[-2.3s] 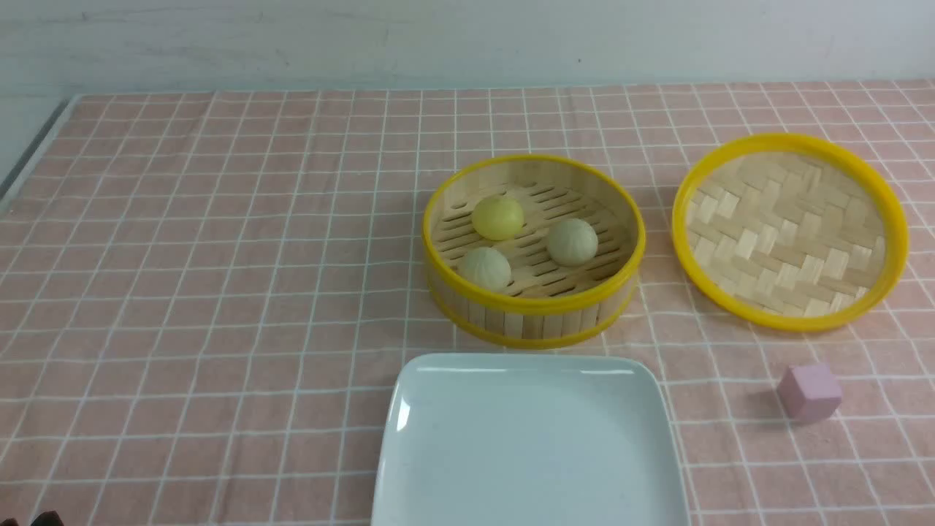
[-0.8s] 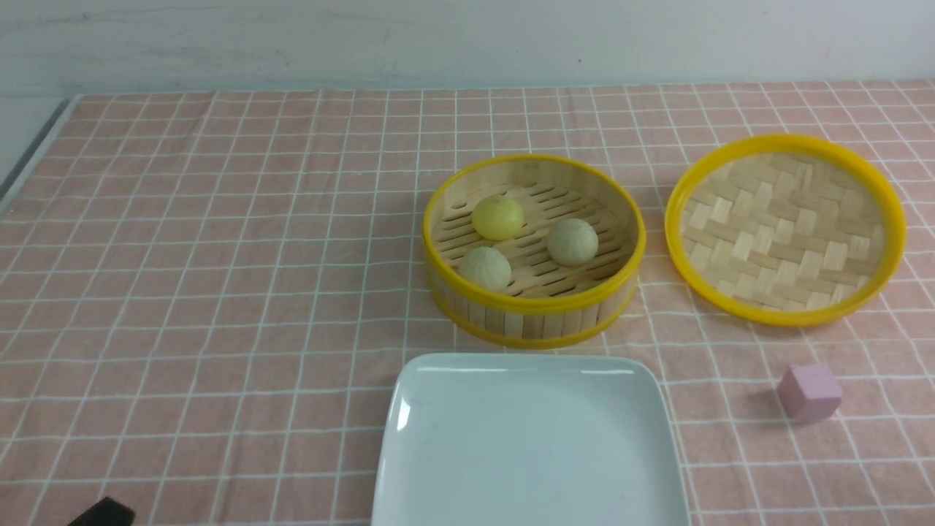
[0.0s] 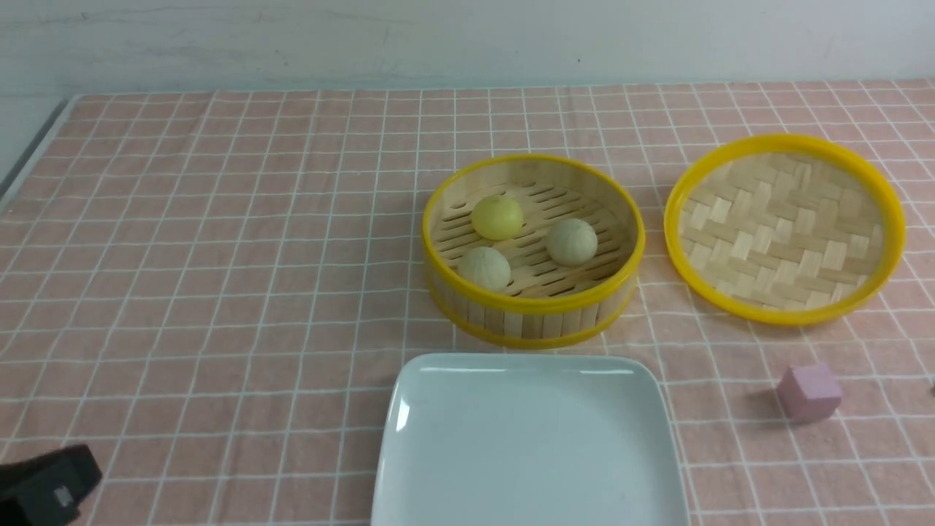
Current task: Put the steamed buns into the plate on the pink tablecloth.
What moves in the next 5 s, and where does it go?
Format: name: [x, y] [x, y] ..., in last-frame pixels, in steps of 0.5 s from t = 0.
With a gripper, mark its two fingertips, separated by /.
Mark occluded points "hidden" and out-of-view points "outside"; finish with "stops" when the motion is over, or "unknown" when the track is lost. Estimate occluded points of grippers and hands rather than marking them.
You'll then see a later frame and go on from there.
white steamed bun: [571, 241] [571, 241] [571, 241] [588, 215] [598, 282] [598, 447] stops
white steamed bun: [484, 270] [484, 270] [484, 270] [484, 270] [484, 270] [484, 270] [484, 270] [484, 270] [484, 270] [481, 253] [472, 164]
robot's left gripper: [79, 456]/[79, 456] [109, 504]/[109, 504] [116, 504]/[118, 504] [117, 509]/[122, 507] [115, 511]/[122, 509] [115, 501]/[125, 499] [144, 422]/[154, 418] [429, 277]/[430, 277] [468, 240]/[503, 243] [484, 228]/[487, 229] [462, 143]/[466, 143]
robot's right gripper: outside [730, 388]/[731, 389] [585, 253]/[612, 251] [573, 258]/[584, 257] [634, 309]/[638, 308] [589, 446]/[621, 431] [849, 380]/[850, 380] outside outside stops

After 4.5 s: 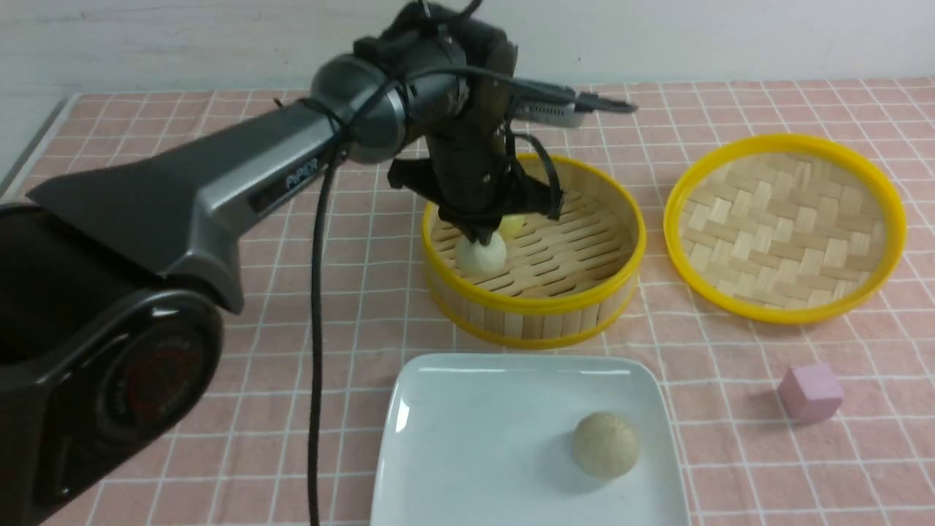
white steamed bun: [481, 253] [472, 164] [481, 287] [491, 411] [492, 435] [492, 435] [492, 435] [492, 435] hidden [492, 435] [492, 435]
yellow steamed bun: [498, 216] [498, 216] [498, 216] [498, 216] [498, 216] [497, 224] [385, 226] hidden [472, 523] stops
robot's left gripper: [484, 228]/[487, 229] [462, 143]/[466, 143] [486, 401]/[496, 401] [500, 303]/[532, 304] [509, 179]/[523, 180] [495, 216]/[505, 216] [407, 39]/[410, 39] [422, 492]/[425, 493] [467, 525]/outside [454, 434]/[510, 448] [460, 438]/[488, 446]

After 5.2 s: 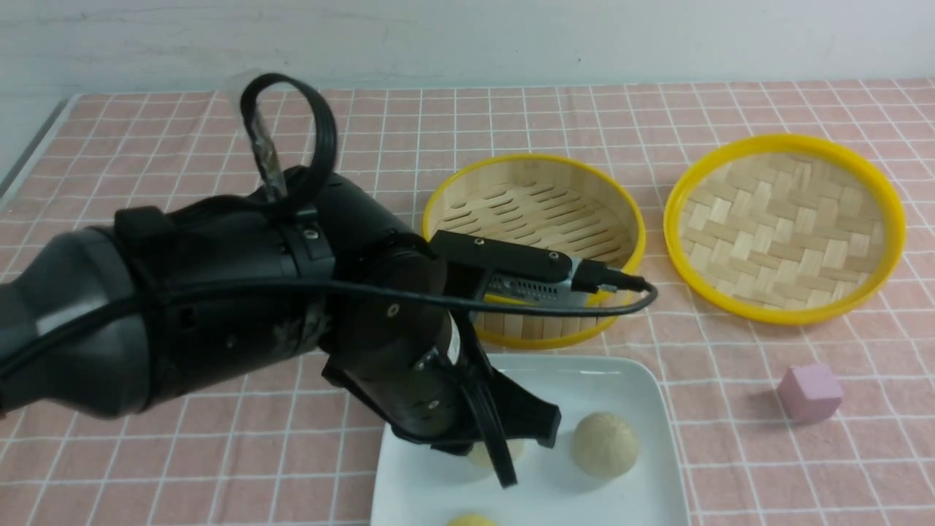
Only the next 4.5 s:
robot's left gripper: [466, 435]/[470, 436] [466, 434]/[466, 434] [437, 361]/[438, 361] [123, 380]/[124, 380] [219, 452]/[221, 453] [222, 465]/[226, 468] [151, 466]/[157, 468] [59, 518]/[68, 517] outside outside

